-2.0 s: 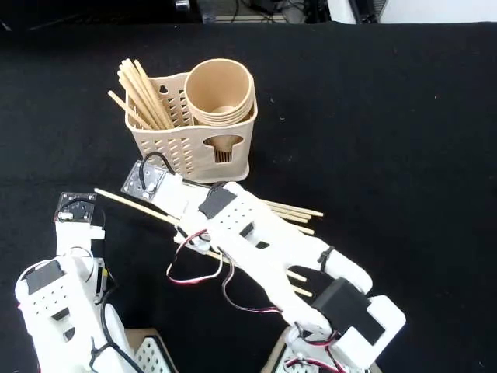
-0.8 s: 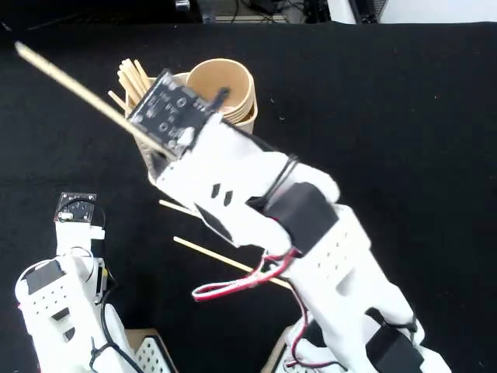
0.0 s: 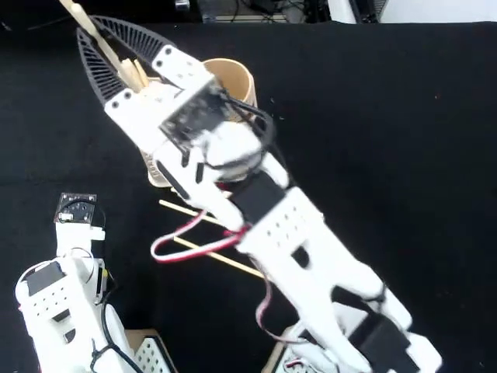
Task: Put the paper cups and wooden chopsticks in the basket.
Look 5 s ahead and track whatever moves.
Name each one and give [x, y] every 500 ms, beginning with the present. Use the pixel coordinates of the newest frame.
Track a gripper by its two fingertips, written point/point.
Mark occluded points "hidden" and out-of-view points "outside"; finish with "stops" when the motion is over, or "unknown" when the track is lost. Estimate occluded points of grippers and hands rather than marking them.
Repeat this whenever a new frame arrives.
wooden chopstick: [75, 12] [95, 32] [132, 46] [149, 99] [152, 111] stops
wooden chopstick: [124, 72] [148, 92] [167, 103] [159, 110] stops
wooden chopstick: [242, 267] [242, 267] [242, 267] [242, 267] [242, 267] [242, 267] [242, 267] [242, 267] [243, 260] [246, 239] [246, 238]
right gripper: [78, 28]/[89, 16] [114, 62]/[124, 53] [144, 76]/[153, 69] [143, 93]/[170, 79] [168, 152]/[192, 133] [200, 220]/[216, 199] [217, 261]/[229, 237] [214, 259]/[226, 235] [216, 249]/[226, 227] [223, 233]/[231, 215] [225, 225]/[235, 205]

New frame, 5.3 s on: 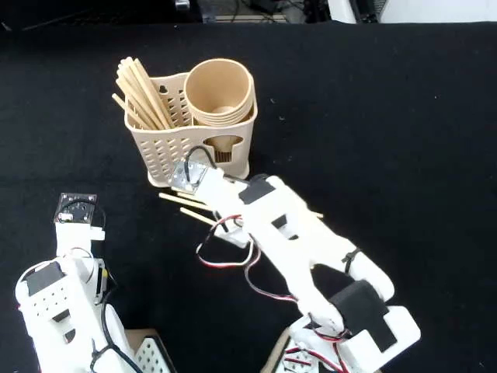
wooden chopstick: [246, 238] [248, 240] [248, 249] stops
wooden chopstick: [229, 216] [229, 216] [226, 231] stops
wooden chopstick: [245, 214] [245, 214] [241, 232] stops
wooden chopstick: [239, 205] [239, 207] [232, 232] [194, 186] [155, 140] [127, 98] [139, 72] [146, 80] [169, 106] stops
wooden chopstick: [243, 201] [243, 204] [237, 229] [199, 182] [161, 134] [132, 91] [142, 68] [149, 79] [175, 105] stops
right gripper: [226, 220]/[237, 198] [228, 219]/[238, 200] [231, 235]/[235, 225] [193, 191]/[200, 179] [155, 146]/[165, 132] [126, 105]/[139, 90] [133, 77]/[145, 67] [145, 90]/[165, 72] [175, 128]/[203, 106] [221, 236]/[233, 212] [222, 248]/[232, 226]

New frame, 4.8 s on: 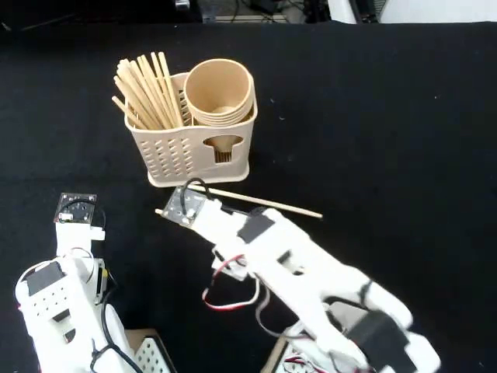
wooden chopstick: [248, 249] [248, 249] [244, 241] [242, 240] [243, 249] [243, 256] [244, 254] [241, 256] [240, 256] [238, 258] [236, 261]
wooden chopstick: [226, 231] [226, 232] [226, 229] [228, 229] [230, 235] [233, 240] [234, 243] [237, 248] [236, 247] [232, 243] [228, 238]
wooden chopstick: [241, 232] [241, 233] [240, 232] [240, 233] [241, 240] [242, 245] [243, 248] [238, 249] [235, 245] [232, 242] [229, 239]
right gripper: [223, 250]/[235, 226] [220, 244]/[228, 225] [219, 236]/[225, 223] [220, 235]/[225, 224] [221, 244]/[229, 227] [222, 251]/[232, 230] [218, 249]/[227, 231] [214, 248]/[220, 235] [214, 245]/[221, 231] [212, 240]/[217, 229] [209, 235]/[214, 226]

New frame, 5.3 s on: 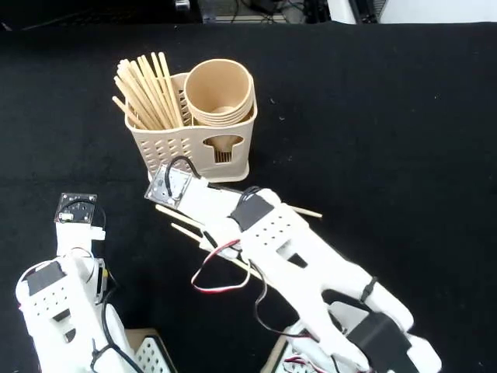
wooden chopstick: [226, 235] [206, 190] [119, 86] [135, 53] [162, 108] stops
wooden chopstick: [228, 237] [209, 193] [124, 91] [138, 59] [182, 104] stops
wooden chopstick: [255, 200] hidden hidden [255, 200] [255, 200] [255, 200] [255, 200] [255, 200] [255, 200] [255, 206] [239, 242]
right gripper: [208, 232]/[212, 225] [195, 190]/[200, 183] [111, 93]/[121, 83] [118, 39]/[129, 32] [134, 60]/[164, 44] [191, 117]/[216, 101] [249, 174]/[268, 158] [296, 219]/[310, 203] [299, 218]/[309, 203] [298, 225]/[302, 217] [284, 255]/[287, 248]

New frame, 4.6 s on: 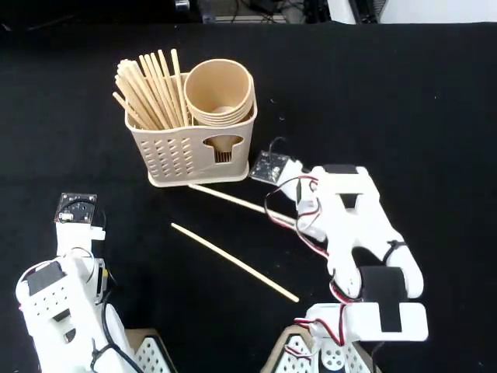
wooden chopstick: [235, 262] [235, 262] [235, 262] [235, 262] [235, 262] [240, 259] hidden [143, 80] [141, 61] [152, 103] [154, 111]
wooden chopstick: [255, 207] [235, 250] [232, 255] [232, 255] [232, 255] [235, 255] hidden [137, 74] [138, 55] [143, 123] [144, 137]
right gripper: [297, 226]/[301, 220] [281, 262]/[284, 256] [266, 265]/[273, 247] [239, 262]/[247, 241] [211, 260]/[221, 236] [207, 253]/[211, 243] [197, 215]/[200, 207] [133, 92]/[141, 82] [120, 39]/[130, 31] [132, 52]/[157, 39] [234, 104]/[248, 97]

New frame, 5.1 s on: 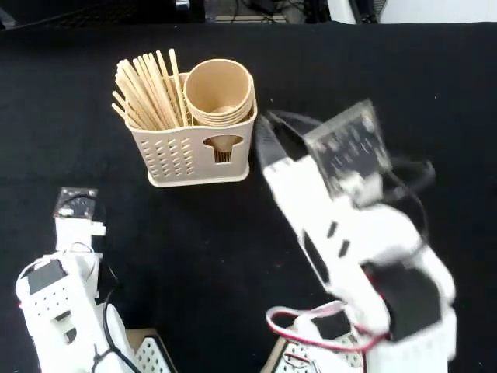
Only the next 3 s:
left gripper: [82, 259]/[89, 259] [92, 238]/[98, 238] [99, 249]/[105, 248] [103, 252]/[109, 251] stops
right gripper: [259, 117]/[269, 111] [297, 192]/[303, 190] [292, 228]/[298, 227] [309, 245]/[315, 244] [318, 255]/[325, 255] stops

